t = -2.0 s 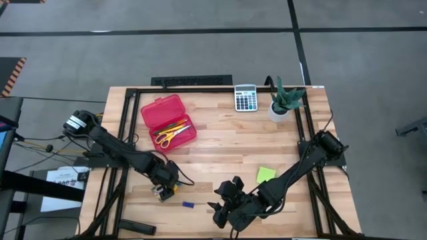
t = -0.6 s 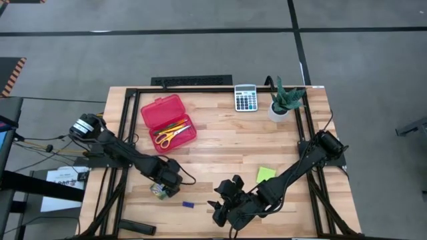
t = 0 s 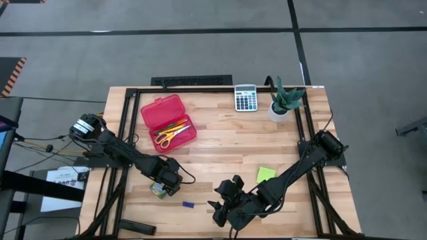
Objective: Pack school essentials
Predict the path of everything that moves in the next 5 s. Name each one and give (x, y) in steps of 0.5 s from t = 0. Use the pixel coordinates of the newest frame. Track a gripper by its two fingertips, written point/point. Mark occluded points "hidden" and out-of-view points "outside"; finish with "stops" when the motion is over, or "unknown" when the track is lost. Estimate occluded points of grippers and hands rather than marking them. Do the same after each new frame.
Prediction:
yellow crayon box: (163, 187) (158, 185) (168, 154) (174, 131) (175, 130) (177, 131) stops
robot's left gripper: (163, 175)/(172, 185) (161, 172)/(168, 184) (172, 139)/(177, 153) (180, 119)/(184, 132) (178, 121)/(181, 134) (182, 121)/(186, 133) stops

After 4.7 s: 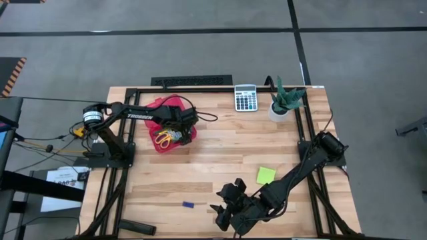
green sticky note pad: (266, 175) (266, 175) (266, 175) (266, 176) (265, 177) (264, 179) (254, 177) (239, 167) (225, 154) (216, 146) (216, 146)
robot's left gripper: (182, 122)/(187, 136) (185, 122)/(190, 136) (200, 140)/(203, 152) (202, 165)/(204, 182) (194, 181)/(197, 200) (189, 184)/(194, 203) (185, 177)/(191, 196) (175, 158)/(185, 171) (186, 153)/(194, 162) (201, 148)/(209, 157) (207, 144)/(213, 150)
robot's right gripper: (209, 206)/(216, 194) (229, 189)/(239, 182) (264, 176)/(271, 165) (274, 172)/(279, 162) (267, 172)/(271, 162) (268, 178)/(271, 169) (259, 176)/(260, 175) (235, 170)/(236, 170) (221, 152)/(221, 151) stops

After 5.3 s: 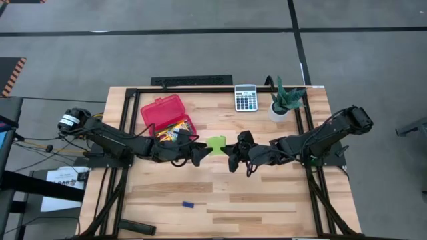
green sticky note pad: (216, 146) (216, 145) (215, 145) (211, 143) (174, 138) (161, 138) stops
robot's left gripper: (208, 145)/(212, 149) (210, 146)/(211, 147) (211, 148)/(211, 148) (204, 147)/(204, 147) (165, 142)/(165, 142) (157, 143)/(157, 143) (160, 142)/(160, 142) (159, 142)/(161, 142) (151, 143)/(159, 140) (154, 141)/(161, 140) (168, 146)/(173, 148)
robot's right gripper: (220, 149)/(221, 148) (220, 149)/(221, 148) (220, 149)/(221, 148) (226, 152)/(232, 146) (228, 162)/(234, 154) stops

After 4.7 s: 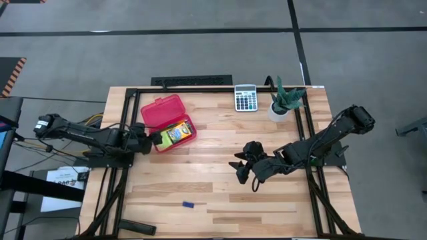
small blue eraser: (188, 205) (188, 205) (188, 205) (188, 205) (189, 204) (187, 194) (181, 169) (177, 154) hidden hidden hidden
robot's left gripper: (154, 139)/(162, 137) (175, 167)/(174, 171) (180, 195)/(175, 207) (190, 202)/(187, 216) (189, 200)/(189, 205) (187, 200)/(187, 202) (175, 153)/(175, 153) (166, 138)/(166, 138) (183, 149)/(185, 157) (182, 156)/(183, 163) (184, 160)/(184, 160)
robot's right gripper: (228, 164)/(234, 156) (228, 170)/(234, 162) (227, 184)/(232, 176) (226, 186)/(232, 179) stops

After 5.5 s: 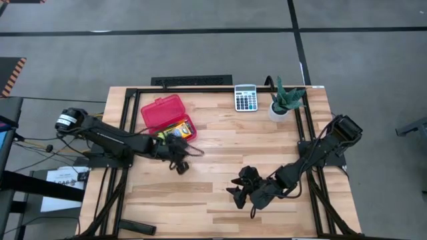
small blue eraser: hidden (179, 157) (180, 156) hidden hidden (189, 177) (189, 179) (189, 179) (189, 179) (189, 178) hidden
robot's left gripper: (188, 154)/(188, 154) (175, 155)/(181, 158) (177, 158)/(186, 161) (180, 161)/(181, 161) (187, 164)/(187, 164) (188, 162)/(188, 162) (183, 173)/(184, 179) (184, 173)/(187, 183) (188, 173)/(192, 181) (189, 178)/(189, 179) (188, 174)/(188, 175)
robot's right gripper: (226, 190)/(231, 182) (226, 189)/(231, 182) (226, 190)/(232, 182) (227, 191)/(232, 183) (226, 188)/(232, 180) (223, 181)/(229, 174) (213, 176)/(217, 164) (210, 168)/(213, 157) (212, 172)/(215, 162) (212, 174)/(216, 164) (213, 179)/(217, 168)

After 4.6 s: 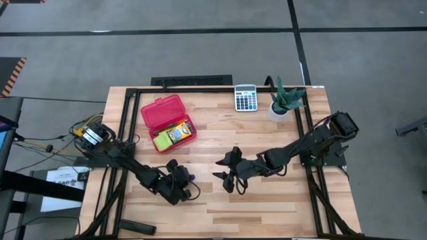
small blue eraser: (189, 178) hidden hidden hidden hidden hidden hidden hidden (165, 138) stops
robot's left gripper: (189, 179)/(190, 180) (187, 169)/(187, 170) (170, 131)/(170, 132) (162, 131)/(163, 132) (164, 132)/(165, 133) (165, 137)/(168, 141) (168, 135)/(173, 141) (176, 129)/(176, 135) (169, 107)/(170, 113) (175, 95)/(181, 99) (178, 94)/(186, 97)
robot's right gripper: (212, 174)/(216, 164) (214, 180)/(217, 169) (216, 184)/(219, 174) (216, 185)/(219, 175) (216, 185)/(219, 175) (216, 185)/(219, 175) (215, 179)/(218, 169) (235, 147)/(236, 134) (249, 132)/(251, 120) (228, 133)/(233, 123) (221, 101)/(228, 94)

